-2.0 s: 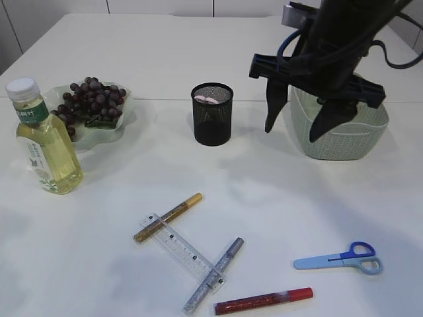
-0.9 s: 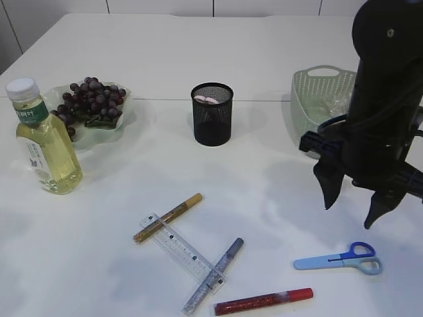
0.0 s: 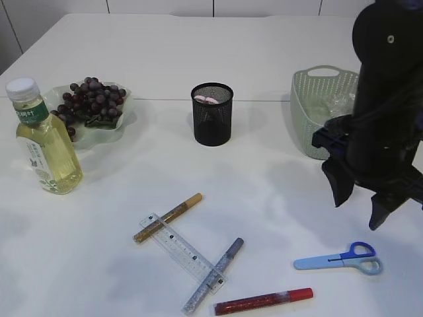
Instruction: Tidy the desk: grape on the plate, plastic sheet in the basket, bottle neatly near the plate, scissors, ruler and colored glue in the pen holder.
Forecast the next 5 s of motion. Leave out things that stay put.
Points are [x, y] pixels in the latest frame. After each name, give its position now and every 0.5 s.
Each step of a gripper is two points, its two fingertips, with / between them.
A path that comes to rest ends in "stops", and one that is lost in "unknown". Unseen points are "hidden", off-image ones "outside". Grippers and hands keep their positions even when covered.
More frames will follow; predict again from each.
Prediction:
robot's right gripper: [343, 205]/[375, 225] [331, 225]/[360, 249] [350, 234]/[381, 255] [341, 219]/[366, 243] [335, 223]/[359, 247] [334, 230]/[354, 251] [333, 239]/[351, 258] [327, 241]/[343, 261] [330, 249]/[346, 269] [327, 252]/[341, 273] [326, 250]/[339, 272]

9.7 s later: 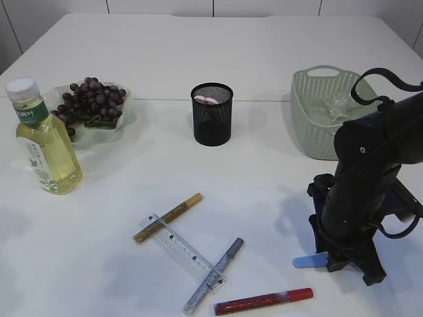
robot's right gripper: [323, 254]/[334, 272] [323, 261]/[334, 278] [324, 261]/[335, 279] [329, 259]/[340, 277] [335, 258]/[347, 275] [338, 259]/[350, 276] [332, 256]/[343, 271] stops

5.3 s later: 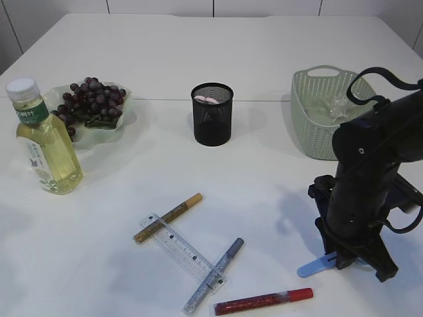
blue scissors: [338, 258] [335, 254] [329, 255] [324, 256] [319, 255] [317, 245] [316, 235] [315, 229] [302, 216] [281, 181] [262, 129]
robot's left gripper: outside outside outside outside outside outside outside outside outside outside outside/[4, 214]
robot's right gripper: [333, 256]/[343, 268] [328, 252]/[339, 264] [316, 253]/[329, 263] [308, 255]/[324, 260] [305, 248]/[321, 250] [309, 253]/[324, 254] [304, 235]/[319, 234] [305, 230]/[319, 229] [300, 225]/[314, 222] [273, 179]/[285, 175] [258, 127]/[271, 123]

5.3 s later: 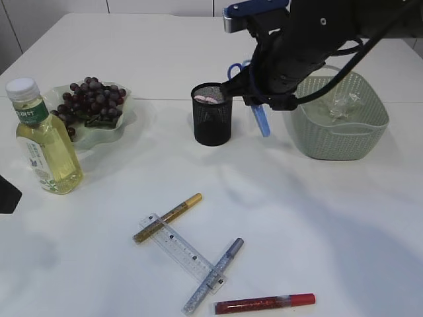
blue scissors: [254, 98] [221, 49] [207, 29] [207, 47] [211, 58] [210, 67] [212, 72] [214, 77] [214, 83] [212, 98] [210, 111]
robot's left gripper: outside/[11, 202] outside/[13, 198] outside/[13, 196] outside/[14, 190] outside/[12, 189] outside/[12, 185] outside/[12, 184] outside/[13, 184] outside/[13, 172] outside/[13, 156] outside/[14, 156]
robot's right gripper: [245, 98]/[257, 94] [215, 53]/[227, 49] [203, 33]/[215, 29] [203, 49]/[213, 46] [207, 58]/[217, 55] [206, 69]/[215, 66] [207, 72]/[217, 69] [209, 77]/[219, 74] [211, 82]/[222, 78] [209, 75]/[223, 70] [226, 74]/[242, 70]

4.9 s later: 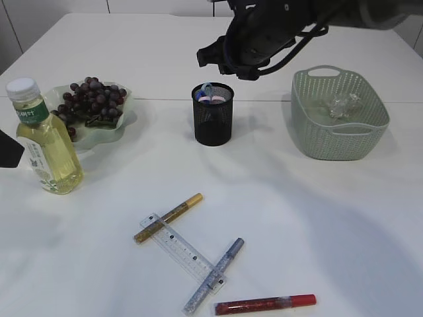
clear plastic ruler: [183, 253] [183, 253] [183, 253] [183, 253] [183, 253] [183, 253] [183, 253] [183, 253] [183, 253] [180, 253] [159, 236]
robot's left gripper: outside/[14, 156] outside/[18, 173] outside/[7, 188] outside outside outside outside outside stops
robot's right gripper: [223, 70]/[239, 66] [244, 112]/[262, 105] [182, 151]/[214, 138] [152, 201]/[184, 183] [154, 240]/[182, 220] [163, 249]/[189, 228] [164, 250]/[190, 229] [164, 258]/[190, 237] [165, 264]/[191, 243] [170, 259]/[186, 247] [143, 237]/[160, 227]

